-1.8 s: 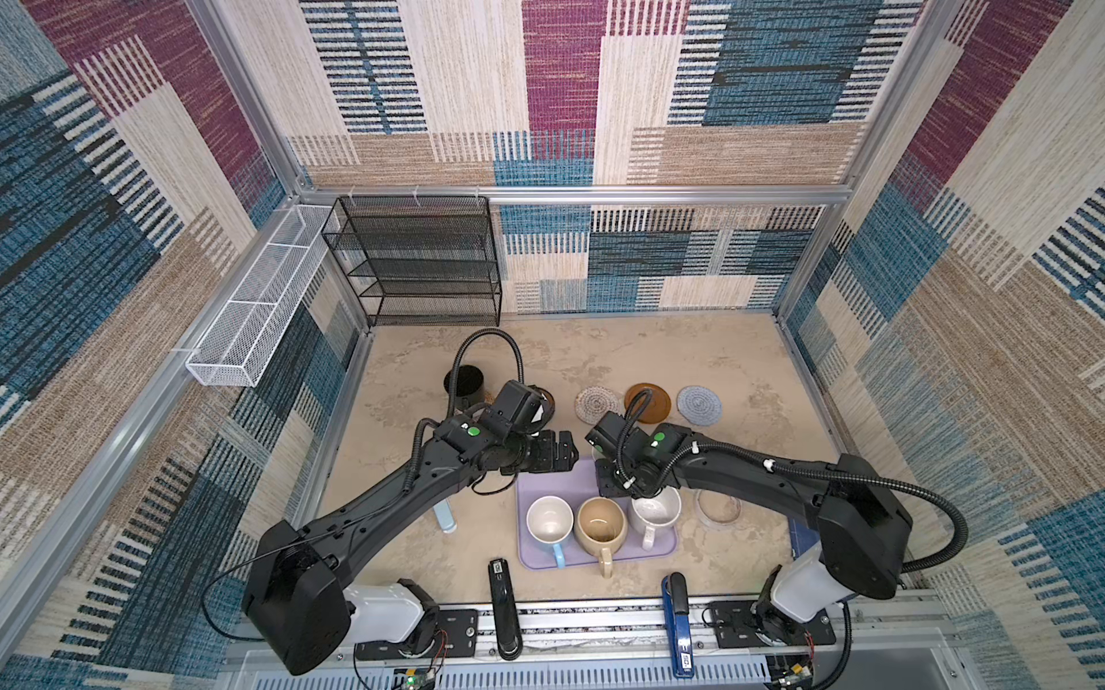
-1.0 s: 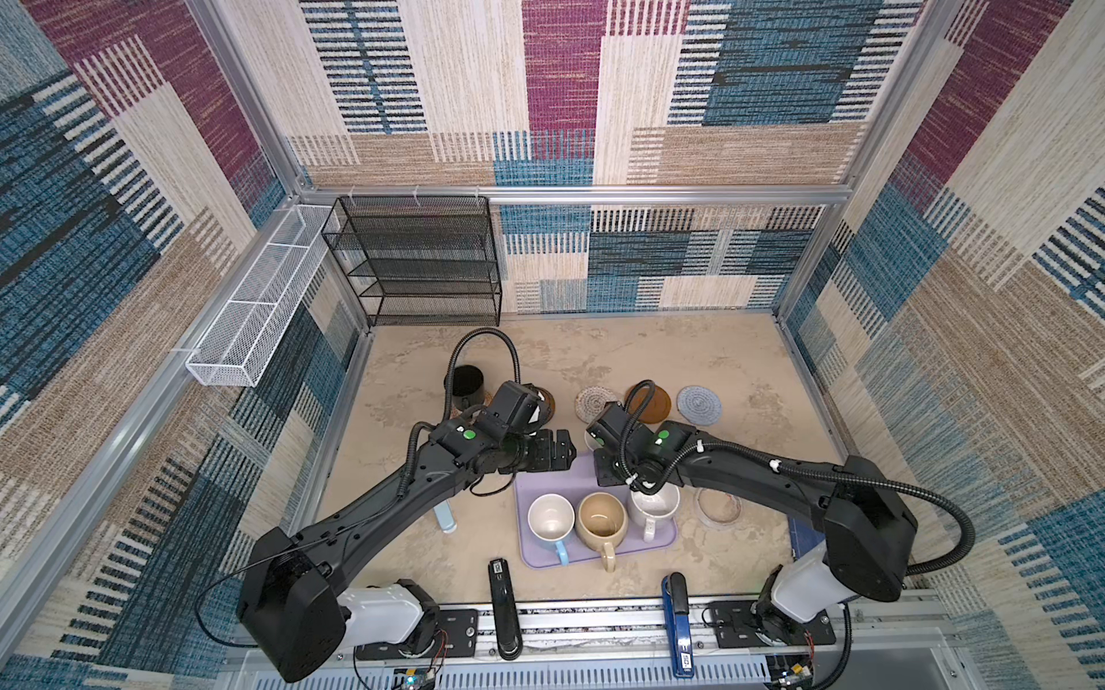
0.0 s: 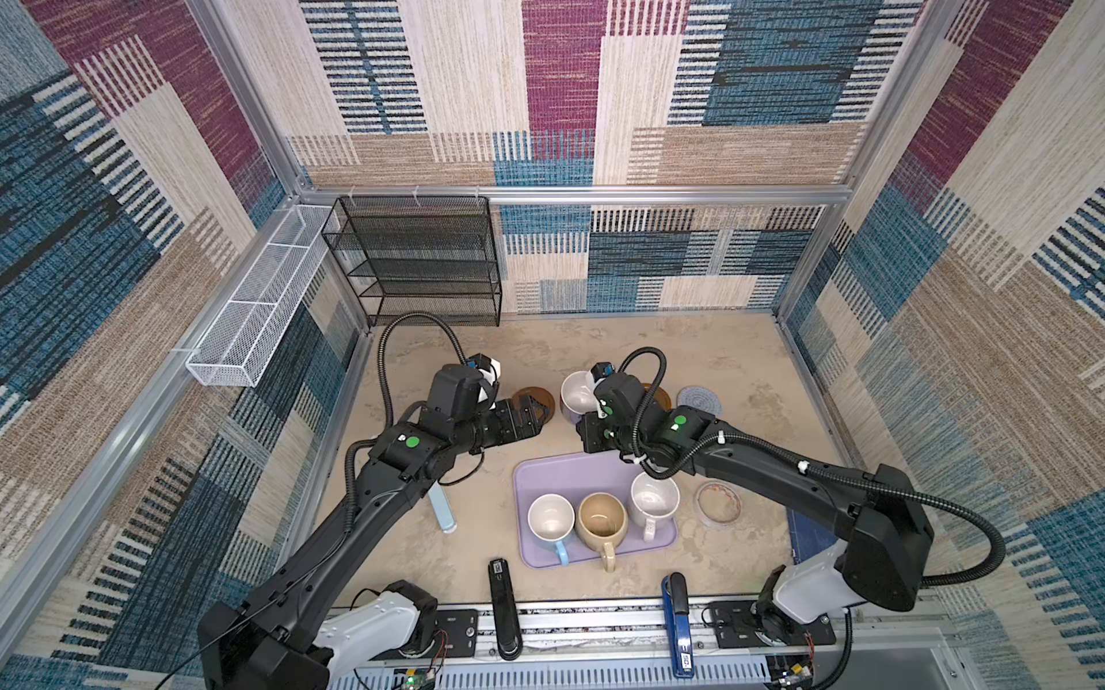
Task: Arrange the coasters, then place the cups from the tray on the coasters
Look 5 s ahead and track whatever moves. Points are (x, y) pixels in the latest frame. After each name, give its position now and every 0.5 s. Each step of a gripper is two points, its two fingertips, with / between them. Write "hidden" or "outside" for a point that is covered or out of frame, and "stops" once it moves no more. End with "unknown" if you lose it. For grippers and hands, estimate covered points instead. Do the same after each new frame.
purple mug with white interior: (582, 397) (559, 374) (547, 366) (532, 369) (527, 383) (527, 390) stops
robot's left gripper: (508, 423)/(549, 411) (488, 418)/(529, 405) (475, 420)/(516, 405) (481, 426)/(520, 409) (482, 426)/(520, 409) (481, 428)/(519, 411) (480, 432)/(519, 415) (480, 432)/(518, 415) (475, 429)/(515, 412) (495, 440)/(536, 427) (514, 484)/(561, 480)
robot's right gripper: (577, 427)/(584, 426) (556, 403)/(564, 402) (545, 393)/(552, 392) (528, 389)/(534, 388) (524, 406)/(531, 405) (525, 413)/(532, 413) (524, 416)/(534, 415) (519, 413)/(536, 412) (513, 396)/(549, 394) (541, 385)/(583, 380) (572, 409)/(611, 395)

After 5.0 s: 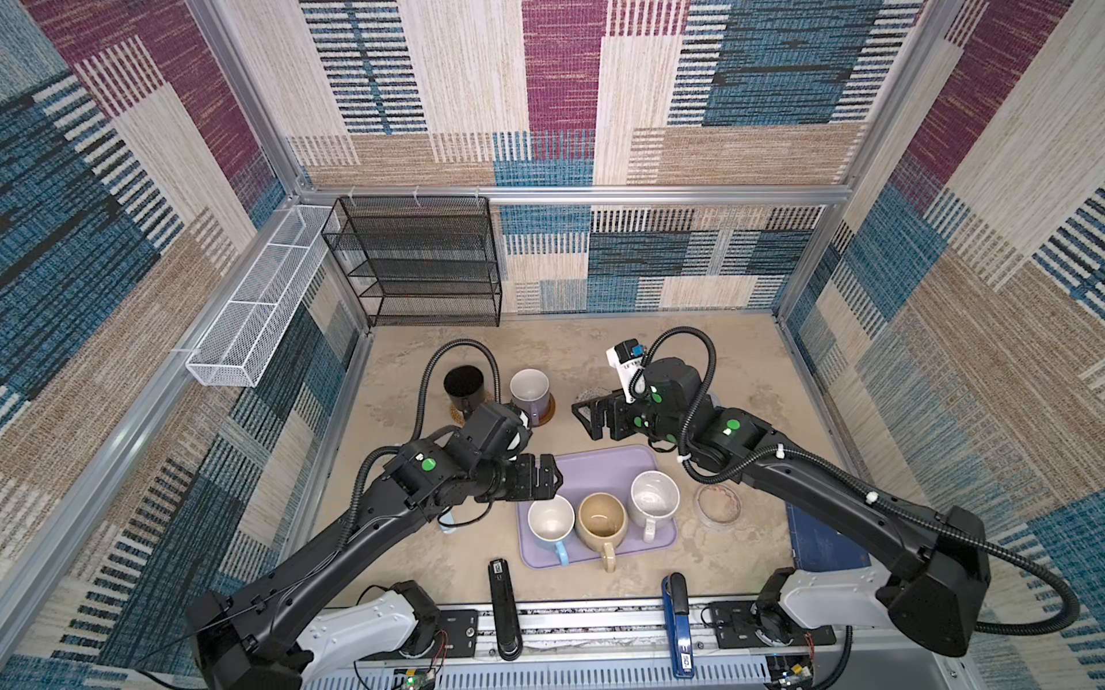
light blue mug with white interior: (551, 524) (551, 524) (551, 524) (551, 524) (551, 521) (551, 518) (550, 512) (548, 488) (548, 450) (552, 423) hidden
robot's left gripper: (514, 484)/(562, 480) (519, 525)/(571, 529) (521, 544)/(575, 551) (528, 550)/(564, 555) (534, 552)/(552, 554) (537, 550)/(543, 550) (538, 545)/(546, 546) (534, 525)/(541, 526) (537, 489)/(545, 490) (544, 445)/(552, 445) (558, 421)/(566, 421)
robot's right gripper: (572, 409)/(611, 395) (594, 454)/(627, 435) (596, 464)/(629, 444) (596, 467)/(627, 446) (594, 468)/(625, 448) (590, 473)/(620, 453) (591, 472)/(622, 454) (587, 455)/(618, 438) (583, 435)/(613, 419) (598, 389)/(630, 382) (613, 369)/(644, 368)

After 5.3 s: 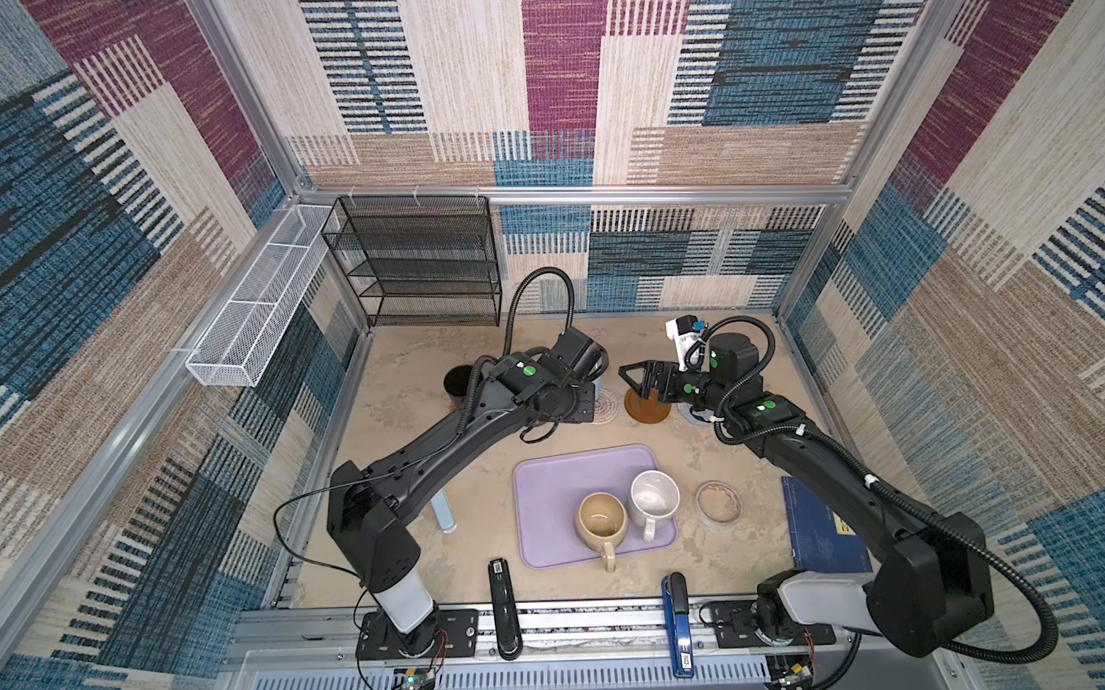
robot's left gripper: (572, 407)/(580, 407) (585, 401)/(592, 402) (592, 408)/(599, 408) (594, 411)/(601, 411) (595, 412)/(601, 412) (595, 414)/(601, 414) (591, 415)/(606, 415) (579, 402)/(620, 401) (572, 399)/(621, 395) (550, 435)/(596, 434) (544, 475)/(587, 470)
robot's right gripper: (620, 370)/(650, 372) (634, 381)/(662, 384) (638, 385)/(667, 389) (641, 388)/(672, 392) (642, 389)/(674, 393) (644, 391)/(677, 394) (645, 391)/(679, 394) (644, 398)/(675, 398) (645, 403)/(675, 396) (619, 461)/(646, 449) (604, 515)/(627, 504)

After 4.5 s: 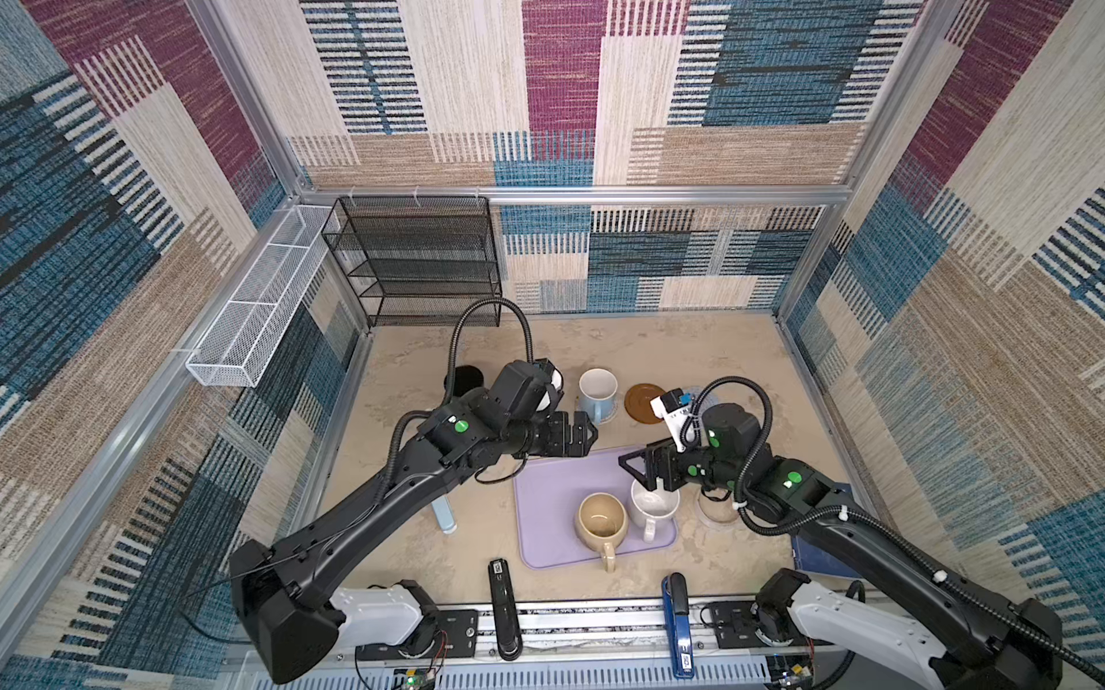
tan mug: (601, 524) (601, 524) (601, 524) (600, 521) (599, 517) (598, 511) (595, 506) (592, 504) (587, 490) (593, 455) (609, 413)
robot's left gripper: (550, 435)/(596, 434) (544, 475)/(587, 470) (534, 495)/(577, 488) (532, 504)/(574, 495) (535, 502)/(576, 492) (534, 498)/(576, 488) (540, 494)/(579, 484) (541, 493)/(579, 482) (533, 483)/(572, 468) (532, 458)/(571, 443) (551, 433)/(588, 419)
robot's right gripper: (619, 461)/(646, 449) (604, 515)/(627, 504) (602, 562)/(624, 554) (600, 556)/(617, 551) (602, 549)/(616, 546) (600, 545)/(609, 543) (598, 538)/(606, 536) (595, 532)/(604, 530) (593, 522)/(601, 520) (595, 480)/(603, 478) (612, 442)/(620, 439)

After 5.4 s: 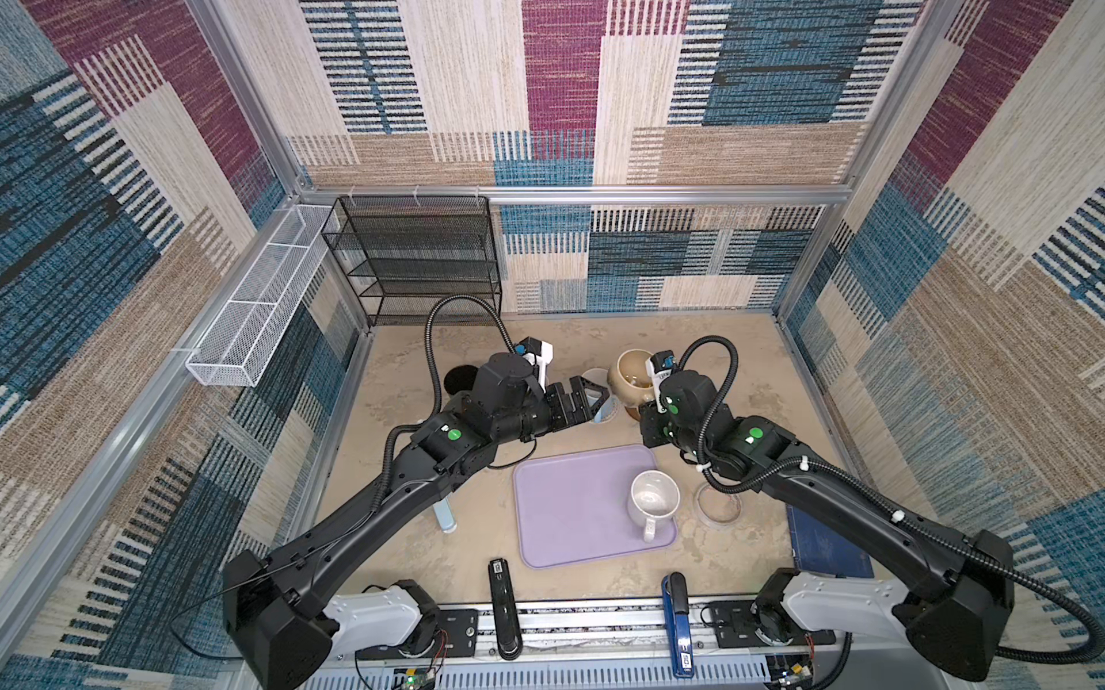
tan mug: (635, 379) (659, 374) (656, 382) (654, 389) stops
robot's left gripper: (571, 407)/(608, 393) (589, 395)/(627, 381) (596, 399)/(635, 385) (599, 389)/(637, 375) stops
robot's right gripper: (640, 408)/(649, 406) (666, 398)/(675, 397) (661, 403)/(669, 402) (657, 406)/(665, 405) (658, 410)/(666, 409) (656, 412)/(664, 412) (655, 413)/(663, 413) (654, 414)/(662, 414) (652, 416)/(663, 416) (648, 414)/(666, 413) (645, 395)/(689, 395)

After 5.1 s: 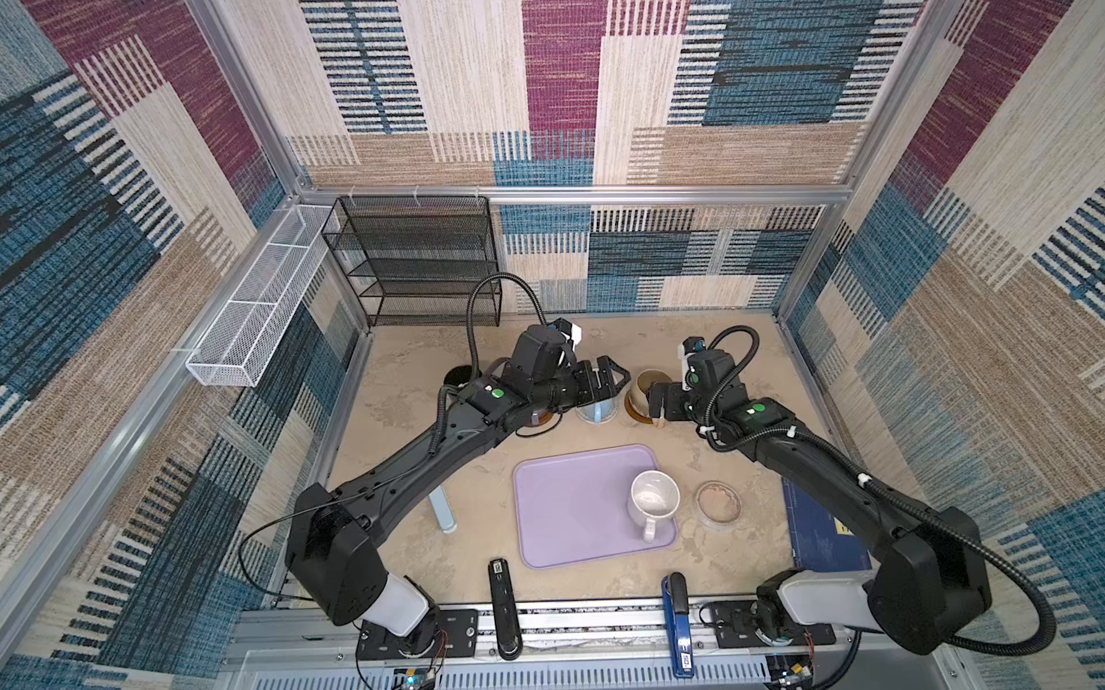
robot's left gripper: (591, 389)/(629, 376) (575, 415)/(615, 411) (549, 471)/(590, 467) (543, 484)/(583, 477) (544, 490)/(586, 483) (551, 494)/(592, 486) (561, 493)/(598, 480) (563, 494)/(600, 481) (564, 494)/(602, 482) (570, 488)/(608, 477) (577, 481)/(613, 470)
robot's right gripper: (647, 393)/(691, 393) (647, 425)/(689, 424) (641, 486)/(683, 484) (634, 523)/(674, 521) (639, 532)/(672, 532) (648, 533)/(668, 533) (654, 530)/(665, 530) (654, 527)/(665, 526) (653, 524)/(662, 523) (652, 517)/(661, 516) (652, 508)/(661, 506)

